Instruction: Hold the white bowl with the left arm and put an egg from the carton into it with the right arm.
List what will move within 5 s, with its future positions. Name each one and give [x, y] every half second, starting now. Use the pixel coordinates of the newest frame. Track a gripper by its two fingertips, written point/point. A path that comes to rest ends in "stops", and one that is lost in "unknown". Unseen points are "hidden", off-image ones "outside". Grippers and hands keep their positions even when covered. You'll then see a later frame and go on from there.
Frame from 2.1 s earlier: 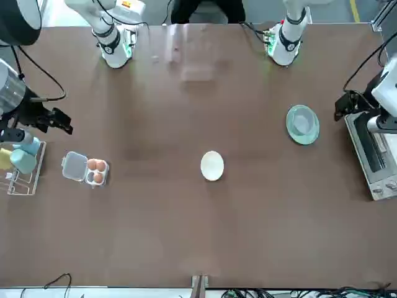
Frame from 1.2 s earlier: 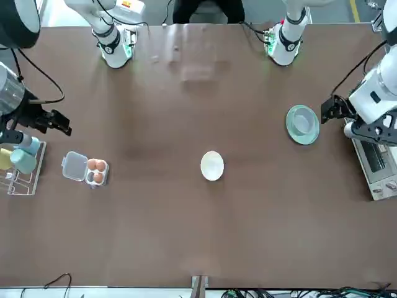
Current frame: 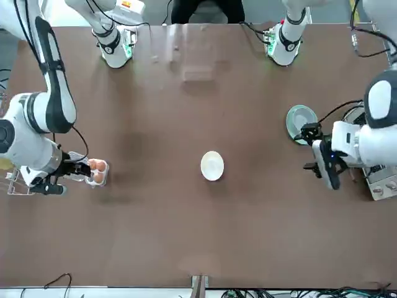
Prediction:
left gripper: [90, 176]/[89, 168] [95, 184]/[95, 177] [99, 184]/[99, 175] [102, 182]/[102, 172] [103, 181]/[102, 170] [104, 181]/[101, 170] [104, 181]/[99, 170] [105, 180]/[94, 174] stops
right gripper: [294, 138]/[303, 168] [284, 151]/[287, 180] [266, 155]/[267, 183] [246, 158]/[245, 183] [238, 158]/[237, 182] [234, 158]/[233, 181] [230, 157]/[229, 180] [226, 157]/[225, 180] [223, 158]/[222, 181] [221, 157]/[220, 180] [220, 157]/[218, 180]

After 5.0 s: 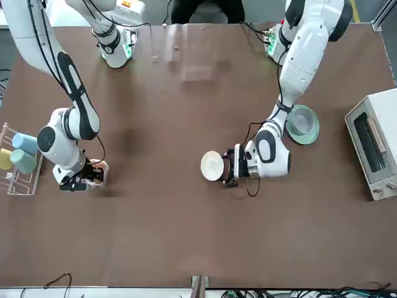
brown egg: [98, 178] [96, 179] [100, 179] [131, 175] [161, 171] [188, 166] [205, 163] [207, 166] [206, 169] stops
left gripper: [102, 181]/[93, 176] [101, 182]/[94, 175] [105, 182]/[101, 174] [135, 178]/[133, 170] [165, 174]/[165, 167] [192, 168]/[190, 160] [209, 164]/[204, 157] [211, 164]/[204, 159] [201, 170]/[196, 162] [163, 179]/[160, 170] [121, 167]/[119, 157]
right gripper: [220, 157]/[218, 180] [219, 157]/[218, 180] [218, 157]/[218, 179] [218, 157]/[218, 179] [218, 157]/[218, 179] [218, 157]/[218, 179] [218, 157]/[218, 179] [219, 157]/[218, 180] [222, 159]/[222, 183] [230, 163]/[230, 187] [252, 164]/[254, 189]

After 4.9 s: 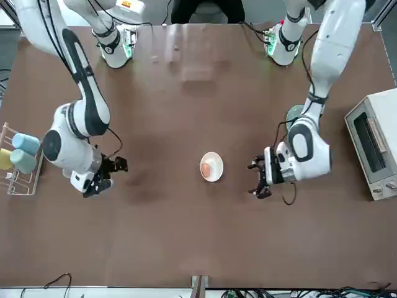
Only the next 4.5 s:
left gripper: [127, 171]/[125, 161] [97, 152]/[95, 142] [73, 136]/[70, 126] [67, 132]/[64, 121] [61, 127]/[58, 116] [57, 124]/[53, 112] stops
right gripper: [247, 167]/[249, 192] [271, 152]/[276, 179] [289, 139]/[299, 168] [291, 134]/[304, 161] [293, 130]/[309, 154] [295, 125]/[312, 145] [299, 121]/[311, 129] [302, 117]/[310, 112] [310, 113]/[315, 105] [317, 109]/[319, 98]

